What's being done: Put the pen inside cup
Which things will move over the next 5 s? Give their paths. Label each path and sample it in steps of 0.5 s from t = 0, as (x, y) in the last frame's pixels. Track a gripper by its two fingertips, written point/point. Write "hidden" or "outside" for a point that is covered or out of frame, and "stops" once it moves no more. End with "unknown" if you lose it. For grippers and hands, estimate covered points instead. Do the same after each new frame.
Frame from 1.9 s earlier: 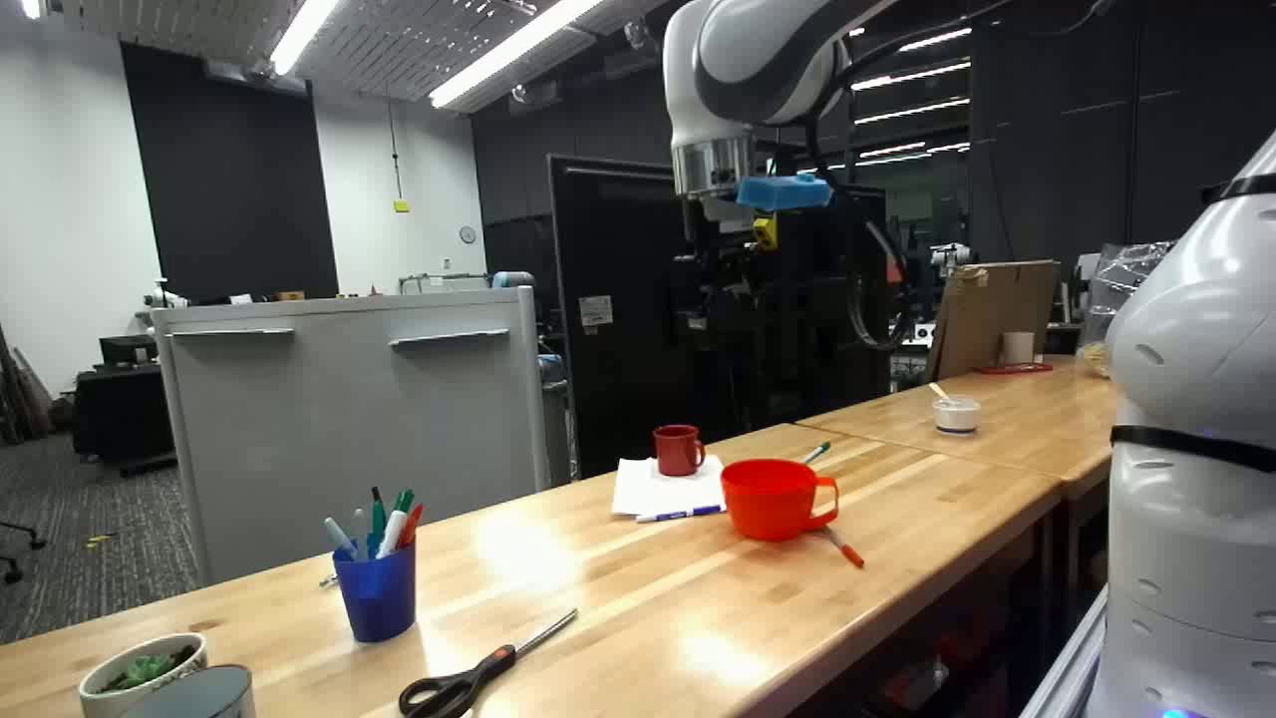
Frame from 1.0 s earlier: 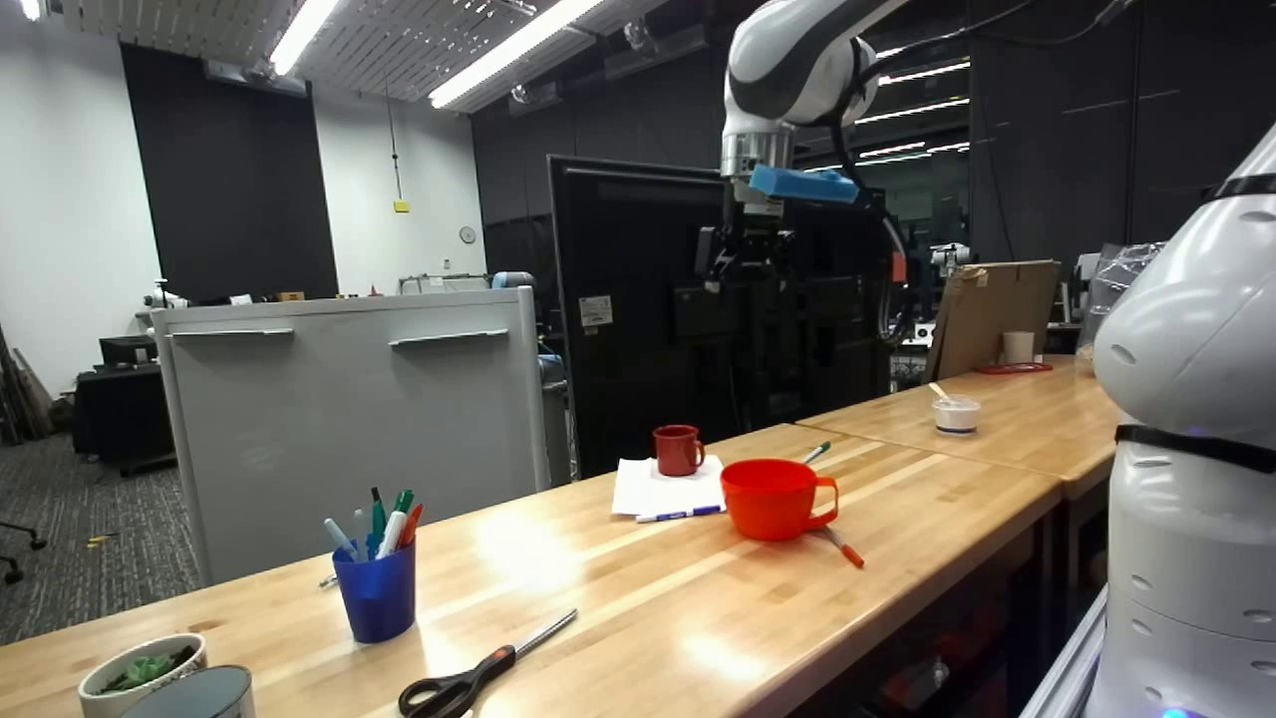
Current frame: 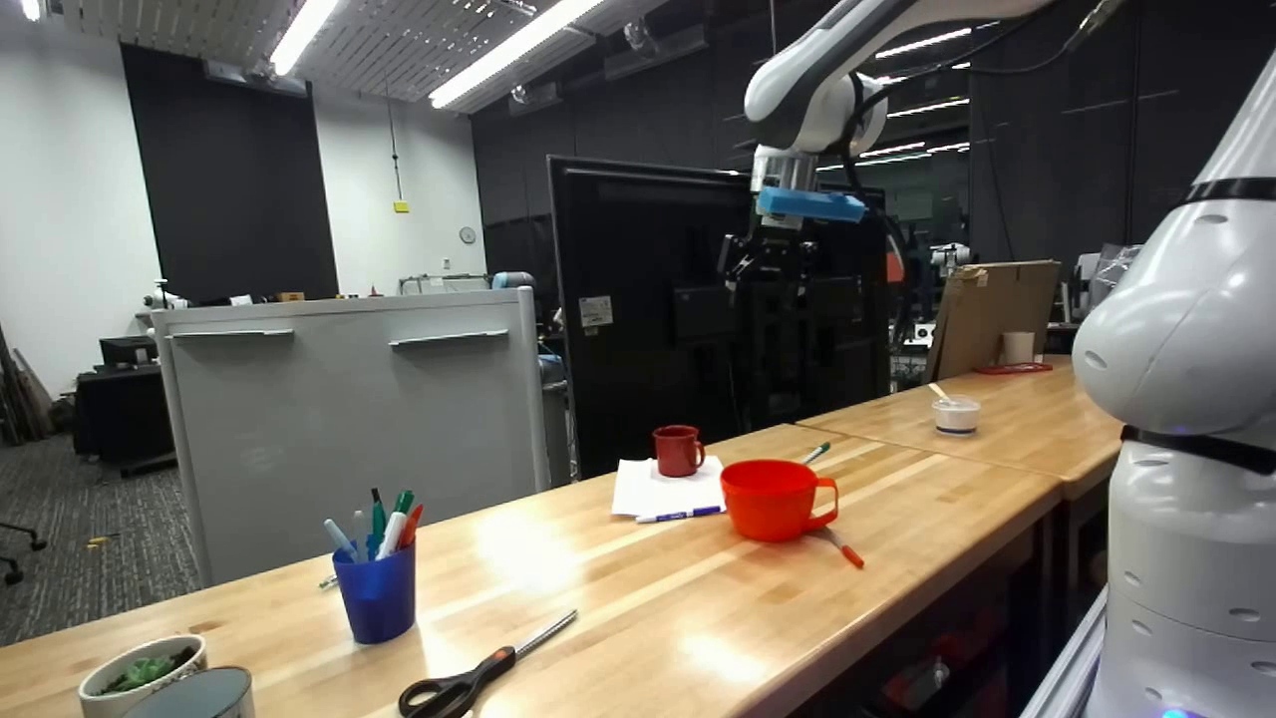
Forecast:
gripper: (786, 313)/(735, 310) (801, 335)/(753, 330) (804, 351)/(758, 346) (812, 365)/(765, 361) (825, 402)/(778, 399) (829, 420)/(784, 417) (832, 434)/(790, 430) (826, 444)/(785, 437) (828, 455)/(788, 448) (830, 462)/(793, 456) (826, 460)/(806, 457)

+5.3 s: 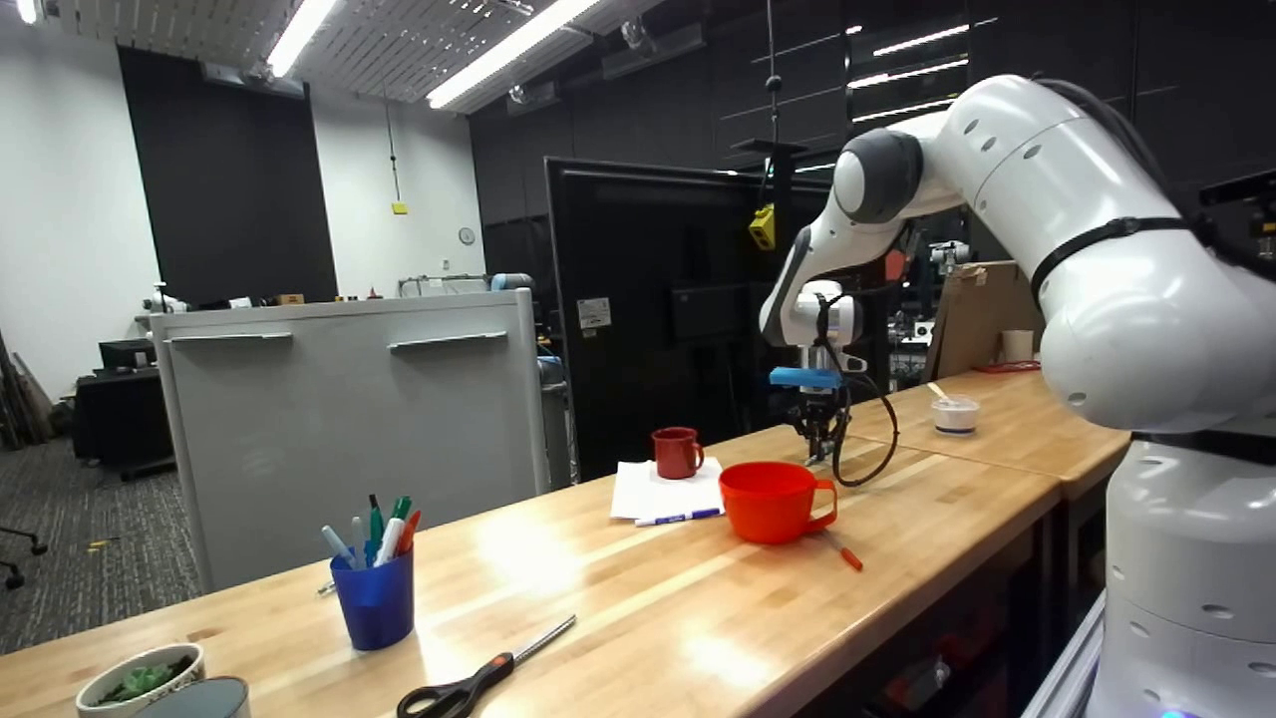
green-capped pen: (813, 457) (815, 457) (815, 456) (812, 439) (808, 416) (806, 396) (805, 395) (765, 370) (717, 344) (666, 341) (630, 359)
gripper: (820, 459)/(813, 458) (818, 458)/(814, 458) (818, 458)/(813, 457) (815, 448)/(810, 447) (807, 410)/(802, 409) (807, 396)/(802, 395) (807, 398)/(803, 396) (779, 379)/(774, 378) (717, 342)/(712, 341) (667, 340)/(662, 340) (636, 364)/(632, 365)

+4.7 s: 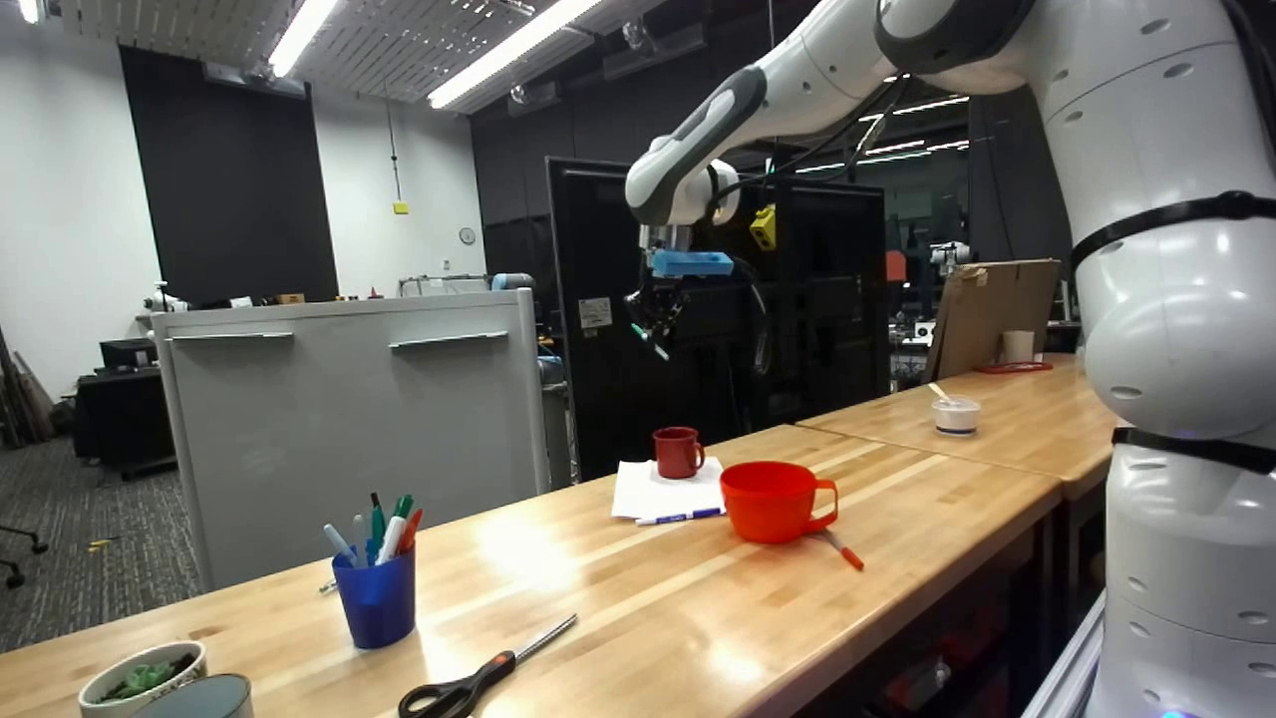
green-capped pen: (650, 343) (620, 367) (622, 369) (601, 366) (518, 360) (404, 357) (380, 374) (356, 391) (333, 416) (310, 442) (305, 448)
gripper: (656, 346)/(651, 347) (628, 373)/(624, 375) (631, 375)/(627, 376) (628, 375)/(624, 377) (531, 358)/(528, 360) (407, 366)/(405, 368) (376, 399)/(376, 401) (378, 402)/(378, 403) (362, 422)/(362, 424) (325, 457)/(325, 459) (324, 463)/(324, 464)

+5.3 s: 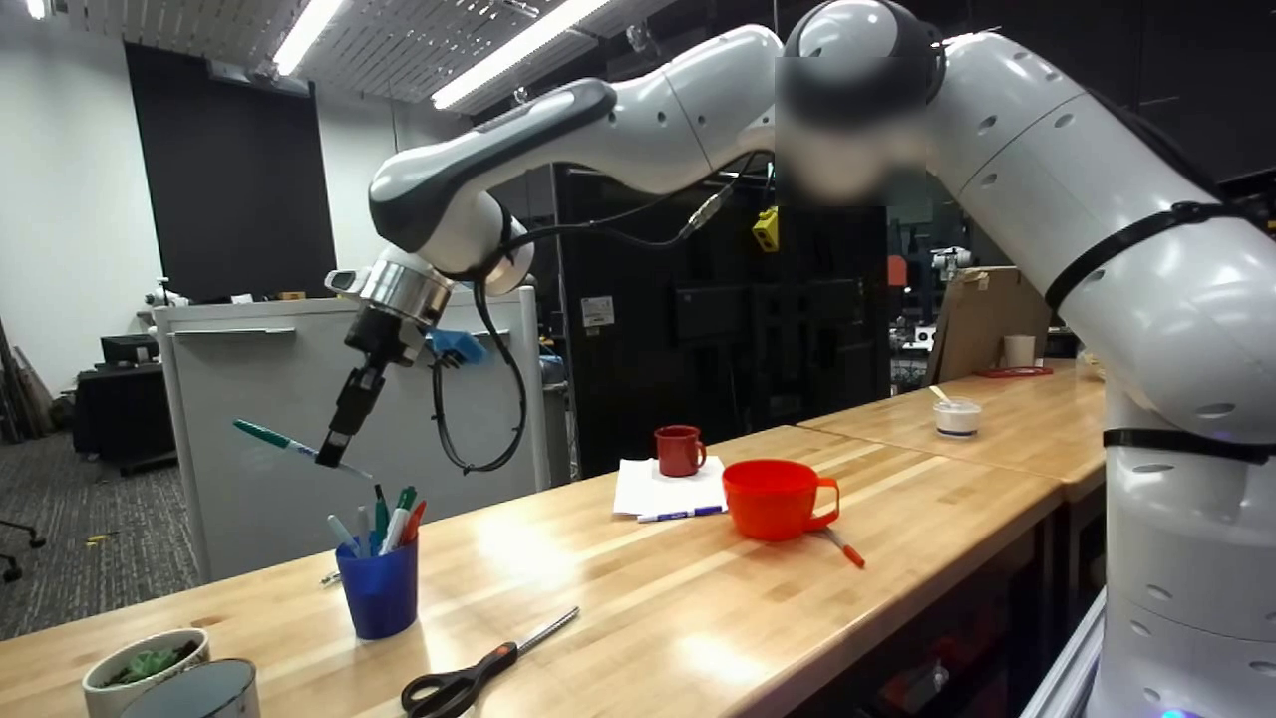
green-capped pen: (305, 449) (316, 451) (309, 449) (321, 455) (334, 460) (341, 466) (344, 472) (341, 472) (333, 469) (324, 446) (317, 409)
gripper: (326, 463)/(325, 465) (331, 462)/(330, 463) (318, 463)/(315, 463) (300, 468)/(297, 468) (318, 474)/(313, 475) (364, 483)/(360, 484) (349, 491)/(344, 492) (351, 489)/(346, 492) (338, 486)/(334, 489) stops

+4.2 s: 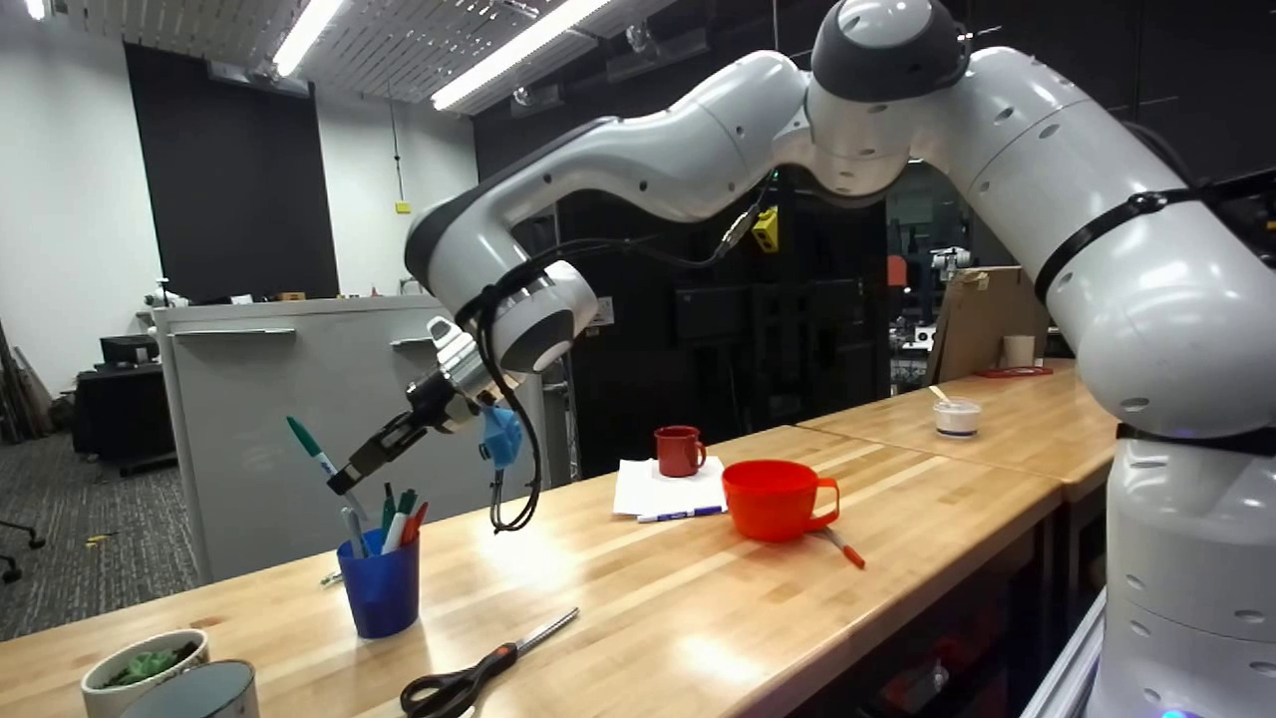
green-capped pen: (329, 469) (321, 431) (314, 394) (321, 364) (357, 392) (377, 434) (384, 426) (387, 436) (381, 448) (387, 454) (390, 462)
gripper: (337, 485)/(333, 488) (336, 486)/(332, 488) (327, 462)/(323, 464) (319, 363)/(314, 363) (357, 410)/(351, 409) (373, 456)/(368, 456) (378, 443)/(372, 443) (384, 457)/(379, 458) (373, 465)/(368, 467) (381, 471)/(377, 473) (388, 474)/(384, 475)

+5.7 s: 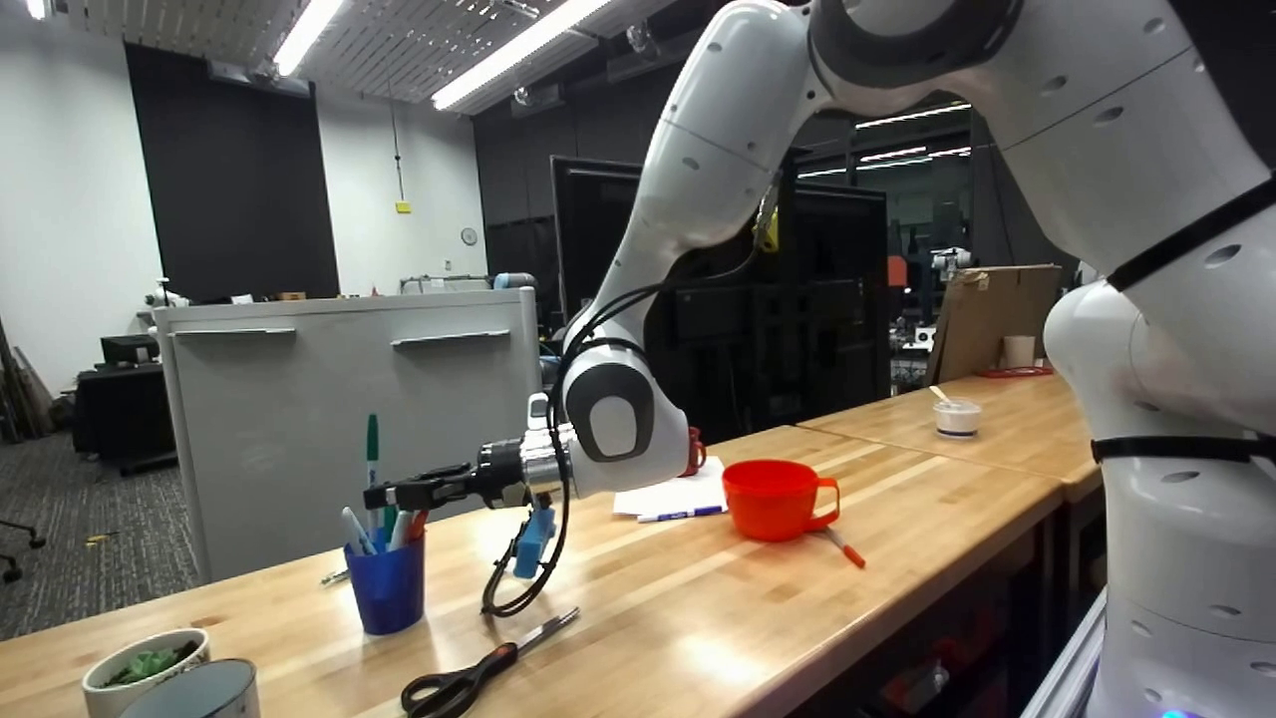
green-capped pen: (373, 481) (385, 491) (393, 532) (396, 550) stops
gripper: (365, 497)/(361, 499) (375, 488)/(353, 499) (391, 480)/(356, 497) (384, 467)/(348, 484) (398, 404)/(362, 428) (478, 338)/(450, 369) (572, 333)/(547, 369) (572, 339)/(548, 375) (642, 415)/(619, 451) (701, 456)/(682, 494) (701, 465)/(685, 504)

